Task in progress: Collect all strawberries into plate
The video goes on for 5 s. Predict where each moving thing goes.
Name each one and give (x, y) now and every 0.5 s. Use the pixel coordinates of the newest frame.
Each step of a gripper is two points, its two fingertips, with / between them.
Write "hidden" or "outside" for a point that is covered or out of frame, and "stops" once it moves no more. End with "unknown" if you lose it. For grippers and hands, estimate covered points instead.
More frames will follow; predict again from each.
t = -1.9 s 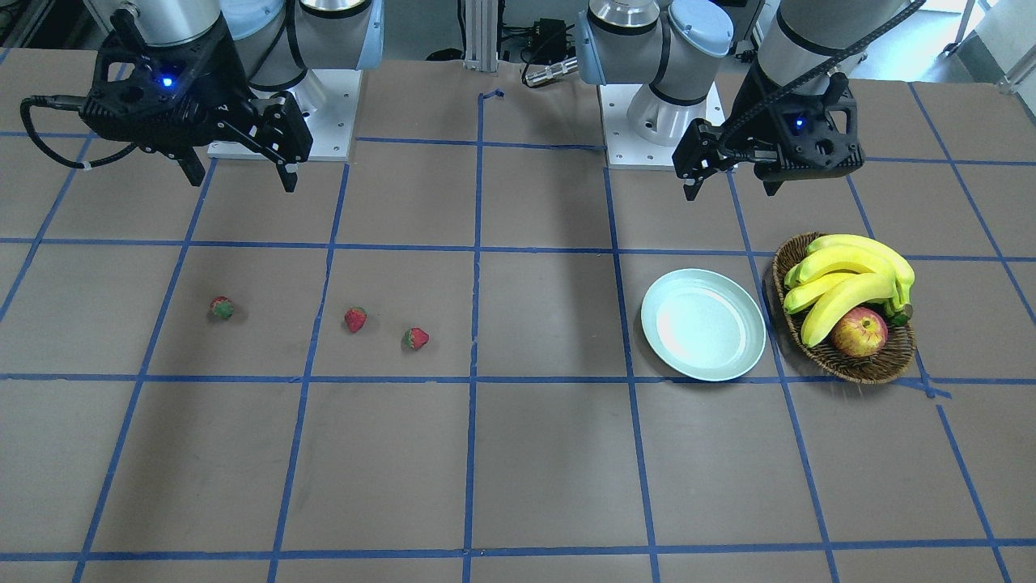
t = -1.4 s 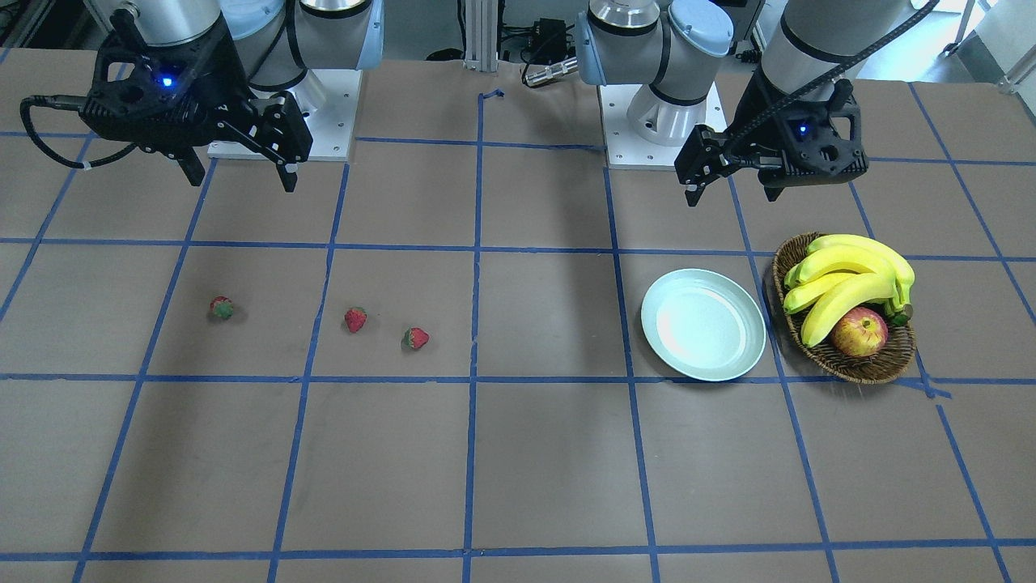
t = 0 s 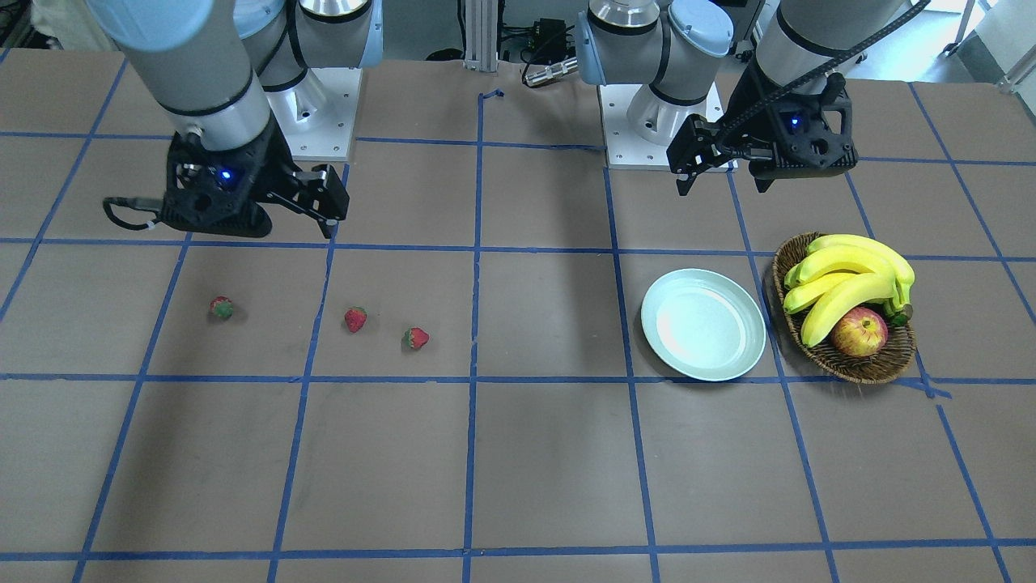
red strawberry: (416, 338) (416, 338) (416, 338) (416, 338) (416, 338) (456, 332) (505, 325) (535, 321) stops
robot's right gripper: (331, 234)/(256, 227) (414, 314)/(352, 307) (437, 337)/(381, 330) (435, 339)/(389, 333) (427, 341)/(407, 338) (468, 333)/(448, 331) (540, 316)/(521, 313) (547, 322)/(519, 317) (511, 332)/(452, 326) (398, 322)/(340, 315) (379, 321)/(326, 314)

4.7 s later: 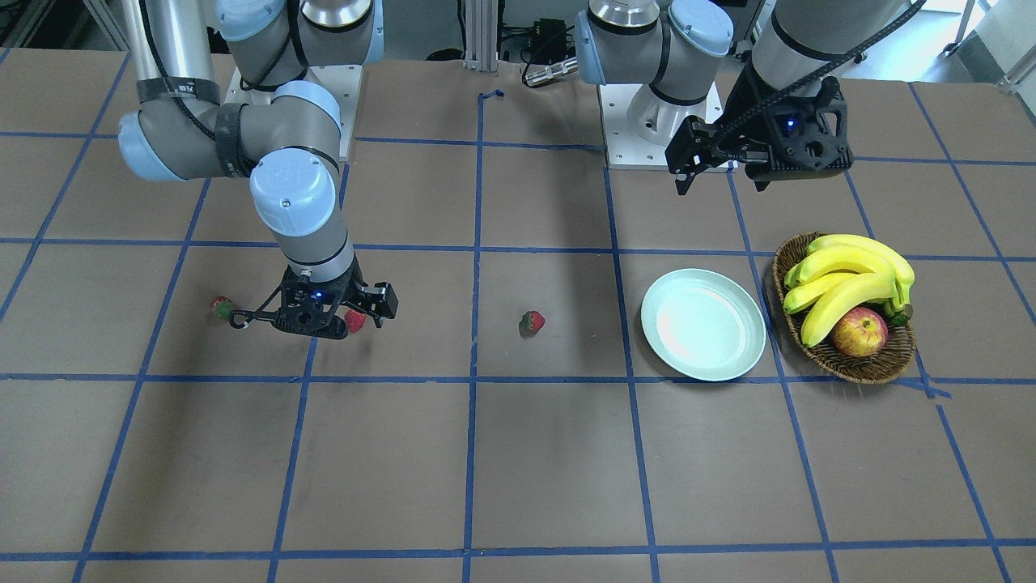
red strawberry: (355, 319) (384, 314) (413, 309) (442, 305) (470, 304) (497, 304) (520, 304) stops
robot's right gripper: (380, 321)/(324, 313) (379, 320)/(328, 313) (366, 322)/(348, 319) (449, 309)/(432, 305) (522, 296)/(505, 292) (534, 297)/(499, 290) (525, 301)/(472, 292) (416, 309)/(358, 300) (310, 306)/(249, 296) (253, 291)/(192, 283) (247, 288)/(192, 284)

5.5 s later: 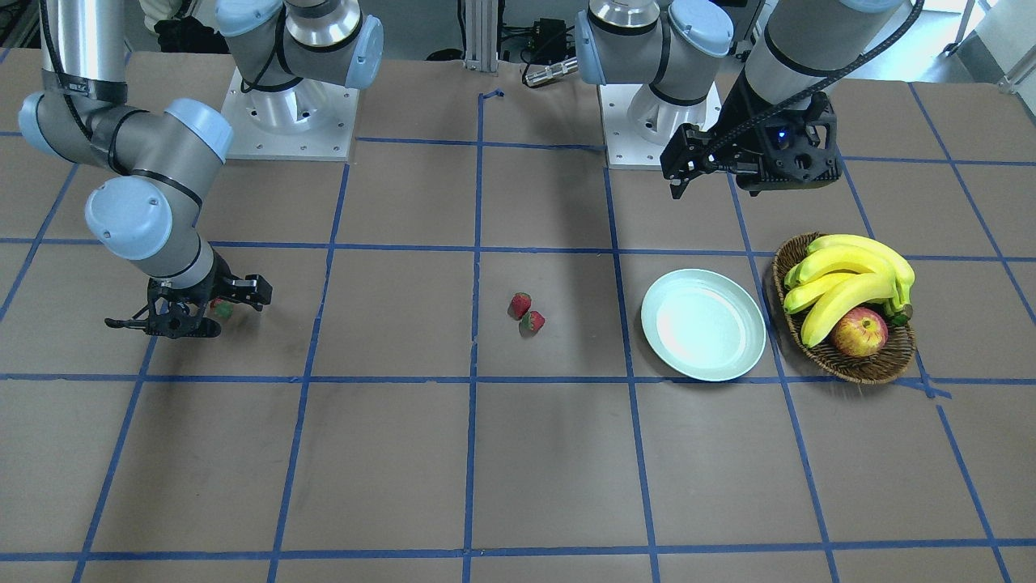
red strawberry with green top: (222, 308) (222, 308) (229, 311) (241, 316) (386, 318) (536, 321) (545, 324) (554, 327) (556, 339) (553, 358) (552, 361)
robot's left gripper: (747, 189)/(677, 192) (747, 189)/(676, 192) (746, 190)/(676, 193) (746, 190)/(676, 193) (746, 189)/(676, 192) (746, 190)/(676, 194) (743, 195)/(674, 198) (740, 207)/(672, 210) (739, 217)/(672, 221) (739, 218)/(673, 224) (738, 229)/(672, 234)
robot's right gripper: (260, 306)/(208, 304) (251, 310)/(215, 309) (238, 311)/(216, 311) (287, 323)/(265, 322) (434, 325)/(414, 323) (558, 316)/(538, 315) (574, 305)/(554, 304) (571, 307)/(550, 305) (571, 311)/(533, 307) (566, 310)/(524, 306) (485, 303)/(429, 298)

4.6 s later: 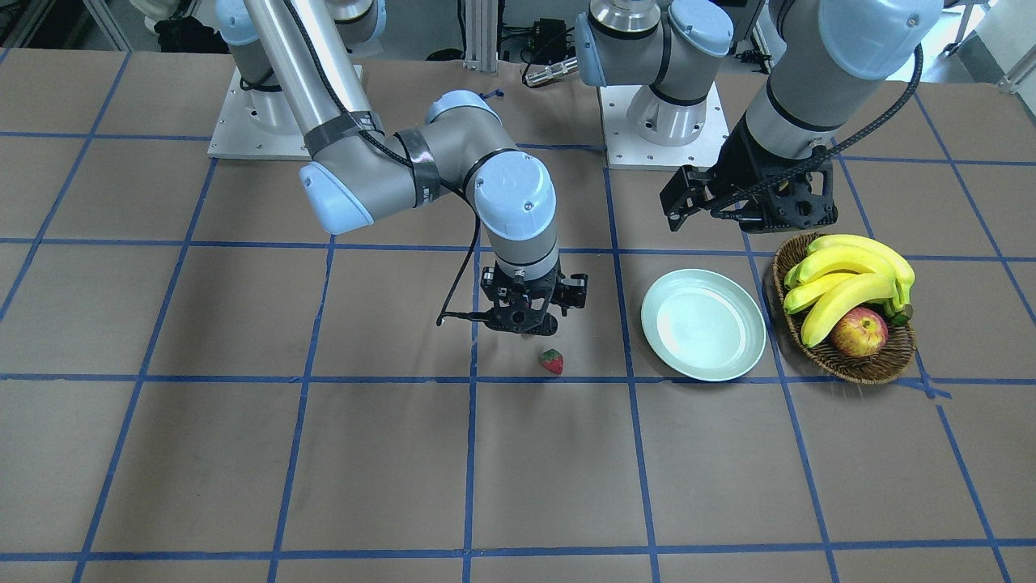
red strawberry with green top: (552, 361) (552, 361) (552, 361) (552, 361) (552, 361) (552, 361) (554, 364) (556, 367) (639, 355) (717, 341) hidden
robot's left gripper: (739, 219)/(673, 224) (737, 233)/(671, 238) (686, 292)/(621, 296) (617, 326)/(557, 328) (599, 345)/(543, 352) (581, 358)/(530, 366) (568, 364)/(535, 369) (560, 370)/(541, 372) (641, 367)/(619, 367) (743, 346)/(721, 345) (744, 322)/(724, 321)
robot's right gripper: (562, 309)/(517, 305) (461, 299)/(403, 295) (337, 247)/(259, 244) (302, 209)/(214, 205) (296, 195)/(207, 191) (293, 183)/(204, 177) (293, 180)/(203, 175) (292, 165)/(202, 159) stops

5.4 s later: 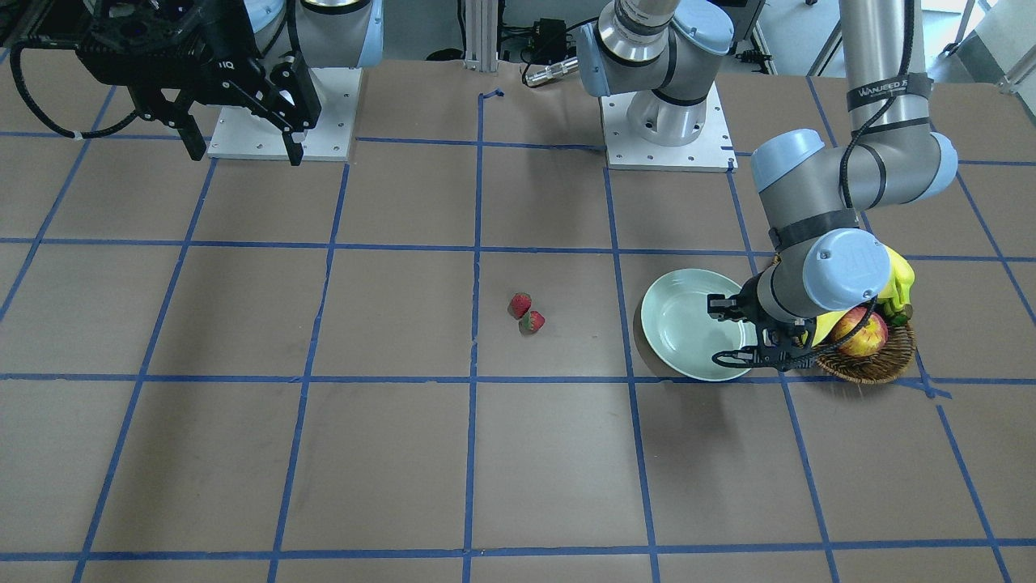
red strawberry: (533, 322) (533, 322) (533, 322) (533, 322) (533, 322) (533, 322) (533, 322) (539, 326) (557, 337) (582, 345) (647, 330)
robot's left gripper: (740, 315)/(720, 315) (756, 321)/(712, 320) (703, 330)/(646, 336) (598, 318)/(543, 327) (559, 311)/(507, 318) (557, 311)/(507, 318) (552, 313)/(508, 319) (540, 316)/(516, 320) (539, 323)/(519, 326) (596, 345)/(573, 348) (722, 331)/(699, 331)

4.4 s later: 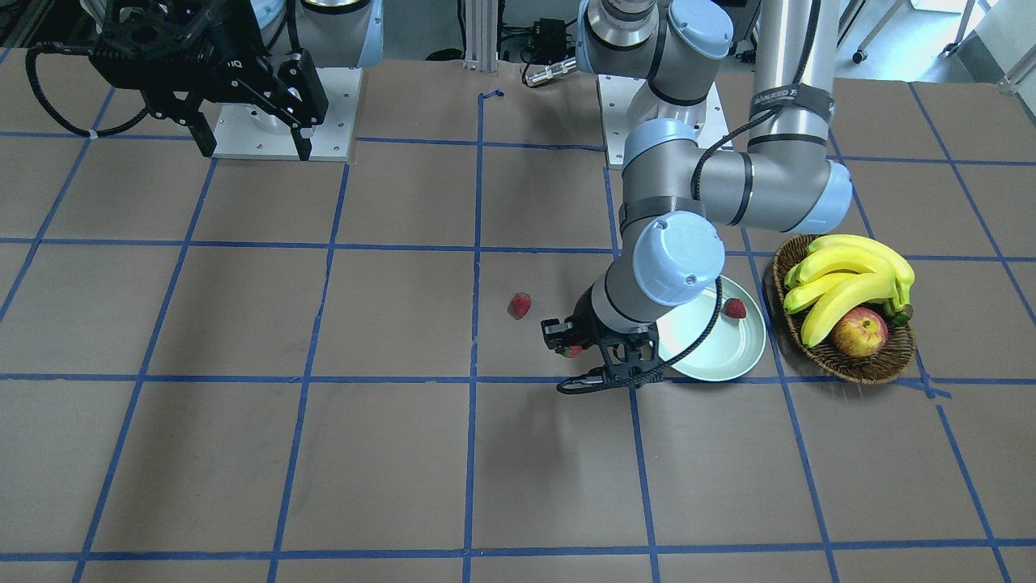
red strawberry: (573, 347) (639, 332) (704, 317) hidden hidden hidden (732, 350) stops
robot's left gripper: (582, 342)/(559, 345) (713, 337)/(690, 337) (730, 309)/(707, 308) (731, 315)/(703, 314) (731, 317)/(676, 317) (634, 322)/(577, 318) (556, 314)/(502, 305) (550, 307)/(499, 299) (545, 305)/(499, 300) (539, 308)/(504, 304) (529, 310)/(510, 308)

